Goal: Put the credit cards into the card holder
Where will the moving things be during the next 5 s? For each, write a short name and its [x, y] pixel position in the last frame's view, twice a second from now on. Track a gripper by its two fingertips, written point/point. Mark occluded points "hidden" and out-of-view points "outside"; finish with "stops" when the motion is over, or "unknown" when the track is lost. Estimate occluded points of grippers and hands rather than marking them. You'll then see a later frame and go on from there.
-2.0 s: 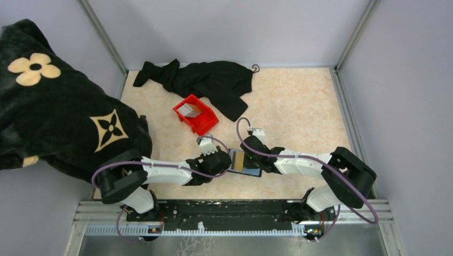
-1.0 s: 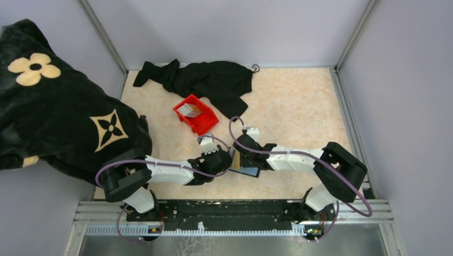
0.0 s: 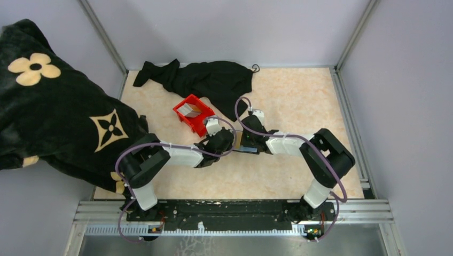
robot's left gripper: [225, 142]/[230, 141] [222, 143]/[229, 142] [216, 147]/[223, 145] [205, 141]/[214, 139] [185, 140]/[199, 132] [167, 142]/[180, 129] [168, 137]/[179, 125] [171, 137]/[181, 125] [172, 137]/[182, 126] stops
robot's right gripper: [241, 141]/[241, 141] [242, 141]/[244, 141] [243, 140]/[245, 140] [236, 126]/[242, 126] [208, 101]/[216, 99] [189, 104]/[196, 100] [187, 110]/[194, 106] [185, 110]/[191, 107] stops

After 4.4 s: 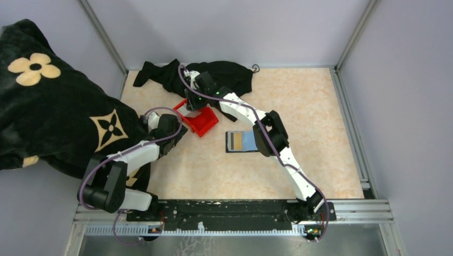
gold credit card with black stripe: hidden hidden hidden hidden hidden [200, 109] [211, 123] [223, 136] [229, 147] stops
robot's left gripper: [173, 139]/[183, 127] [174, 139]/[184, 128] [174, 139]/[184, 128] [174, 139]/[184, 128] [174, 139]/[184, 128] [174, 139]/[184, 128] [172, 132]/[183, 121] [187, 127]/[197, 123] [209, 131]/[215, 135] [221, 143]/[224, 148] [225, 147]/[226, 150]
robot's right gripper: [186, 109]/[190, 107] [186, 109]/[189, 107] [186, 109]/[189, 107] [187, 108]/[189, 107] [189, 107]/[191, 106] [198, 102]/[198, 102] [202, 96]/[202, 96] [222, 114]/[222, 114] [231, 141]/[231, 141] stops

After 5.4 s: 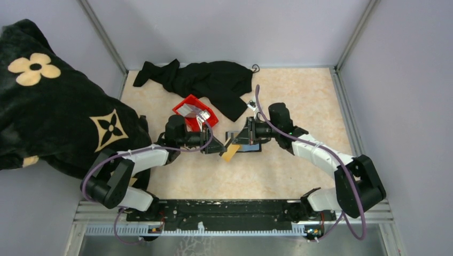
gold credit card with black stripe: [230, 151] [231, 151] [232, 149] [235, 143] [237, 139] [239, 139] stops
robot's left gripper: [226, 148]/[227, 150] [227, 148]/[228, 149] [229, 147]/[229, 147] [236, 143]/[236, 143] [236, 138]/[236, 138] [238, 137]/[238, 137] [238, 138]/[238, 138] stops
robot's right gripper: [232, 141]/[232, 141] [233, 141]/[233, 141] [233, 140]/[237, 139] [244, 130]/[249, 129] [253, 134]/[253, 134] [254, 139]/[254, 139] [255, 143]/[255, 143] stops

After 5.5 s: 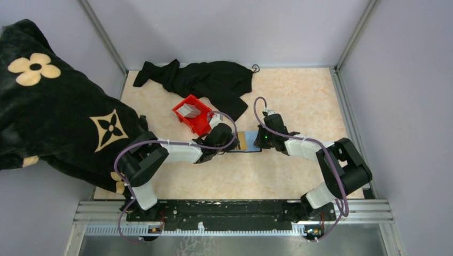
robot's left gripper: [238, 141]/[238, 141] [240, 142]/[240, 142] [240, 143]/[240, 143] [241, 143]/[241, 143] [242, 143]/[242, 143] [243, 144]/[247, 142] [242, 143]/[249, 141] stops
robot's right gripper: [255, 143]/[255, 143] [255, 143]/[255, 143] [255, 143]/[255, 143] [255, 143]/[255, 143] [254, 143]/[254, 143] [254, 142]/[254, 142] [254, 142]/[254, 142] [254, 142]/[254, 142] [255, 142]/[255, 142] [260, 140]/[260, 140] [264, 142]/[264, 142]

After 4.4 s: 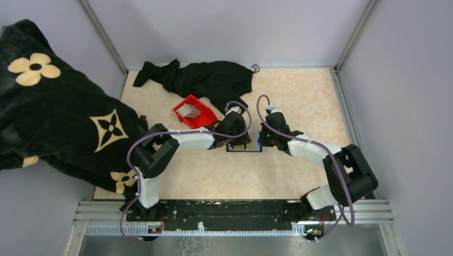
robot's left gripper: [243, 142]/[250, 141] [243, 142]/[251, 141] [245, 141]/[253, 140] [247, 140]/[255, 140] [247, 141]/[256, 141] [247, 141]/[257, 142] [247, 141]/[257, 143] [247, 142]/[257, 143] [247, 141]/[259, 143] [243, 141]/[256, 142] [237, 142]/[251, 144]

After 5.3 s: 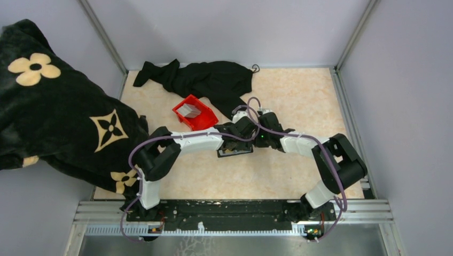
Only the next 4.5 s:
robot's left gripper: [234, 145]/[248, 146] [228, 144]/[242, 145] [221, 141]/[233, 140] [222, 147]/[223, 147] [225, 147]/[225, 147] [228, 146]/[228, 146] [228, 147]/[228, 147] [227, 148]/[227, 148] [230, 147]/[230, 147] [234, 143]/[234, 143]
robot's right gripper: [254, 142]/[254, 142] [253, 141]/[253, 141] [253, 141]/[253, 141] [252, 143]/[252, 143] [247, 138]/[247, 138] [247, 140]/[247, 140] [246, 139]/[246, 139] [245, 139]/[245, 139] [246, 139]/[246, 139] [249, 137]/[249, 137]

